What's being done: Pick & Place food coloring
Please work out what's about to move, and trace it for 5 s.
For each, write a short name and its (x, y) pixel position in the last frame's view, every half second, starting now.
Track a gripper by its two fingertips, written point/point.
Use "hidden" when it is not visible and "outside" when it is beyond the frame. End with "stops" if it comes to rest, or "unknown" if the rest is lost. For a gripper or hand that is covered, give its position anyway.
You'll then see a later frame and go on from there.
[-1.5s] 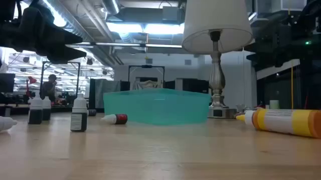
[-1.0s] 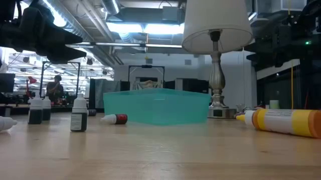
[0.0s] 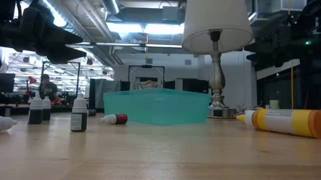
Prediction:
robot's left gripper: (87, 54)/(83, 41) (87, 54)/(83, 41) (87, 53)/(83, 41) (87, 53)/(84, 40) (84, 15)/(86, 4) outside outside outside outside (99, 9)/(112, 8) (86, 28)/(98, 25)

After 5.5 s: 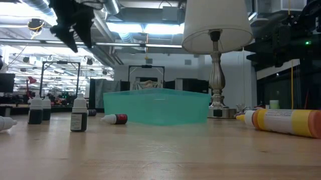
purple-label food coloring bottle: (89, 113) (89, 113) (89, 113) (89, 113) (89, 113) (89, 113) (89, 113) (89, 113) (90, 113) (92, 113) (95, 106)
robot's left gripper: (78, 54)/(90, 50) (73, 78)/(86, 75) (71, 95)/(84, 93) (71, 104)/(82, 104) (71, 108)/(81, 110) (76, 112)/(88, 115) (84, 113)/(96, 118) (85, 118)/(92, 120) (84, 119)/(90, 121) (85, 120)/(88, 121) (86, 119)/(88, 119)

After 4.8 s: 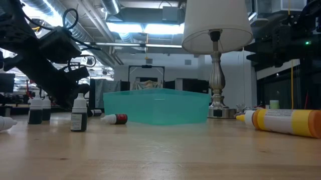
purple-label food coloring bottle: (94, 113) (96, 96) (99, 77) (103, 49) (110, 37) (120, 50) (123, 64) hidden hidden hidden hidden
robot's left gripper: (86, 119)/(88, 120) (88, 109)/(89, 109) (97, 77)/(98, 77) (100, 44)/(101, 44) (110, 34)/(110, 34) (119, 50)/(120, 50) (120, 65)/(120, 64) (119, 82)/(119, 82) (116, 94)/(116, 95) (113, 100)/(112, 100) (111, 101)/(110, 102)

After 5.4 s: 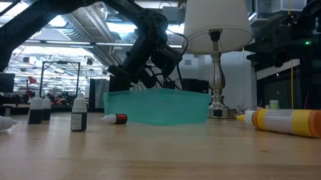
robot's left gripper: (112, 101)/(109, 102) (117, 99)/(114, 100) (125, 78)/(126, 80) (117, 52)/(128, 51) (113, 35)/(126, 32) (113, 21)/(124, 18) (74, 38)/(83, 38) (52, 74)/(58, 76) (47, 97)/(49, 101) (49, 105)/(50, 109) (48, 106)/(49, 108)

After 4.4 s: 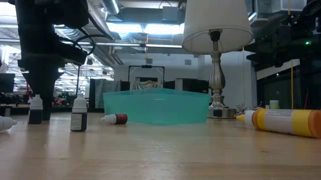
dark white-capped food coloring bottle: (46, 109) (46, 109) (51, 104) (71, 80) (91, 57) (110, 52) (125, 79) hidden hidden hidden hidden
robot's left gripper: (48, 105)/(50, 109) (48, 106)/(49, 109) (49, 107)/(49, 107) (63, 87)/(64, 87) (93, 55)/(94, 53) (111, 52)/(113, 51) (124, 75)/(126, 75) (129, 91)/(131, 91) (122, 104)/(124, 104) (120, 108)/(122, 108) (120, 111)/(123, 111)

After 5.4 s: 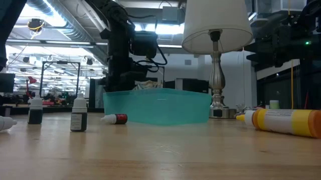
robot's left gripper: (120, 111)/(124, 111) (121, 108)/(127, 108) (133, 87)/(139, 86) (125, 61)/(133, 55) (96, 47)/(103, 32) (66, 52)/(73, 45) (44, 80)/(47, 80) (40, 98)/(41, 101) (36, 110)/(34, 114) (37, 111)/(35, 113) (38, 111)/(37, 112)

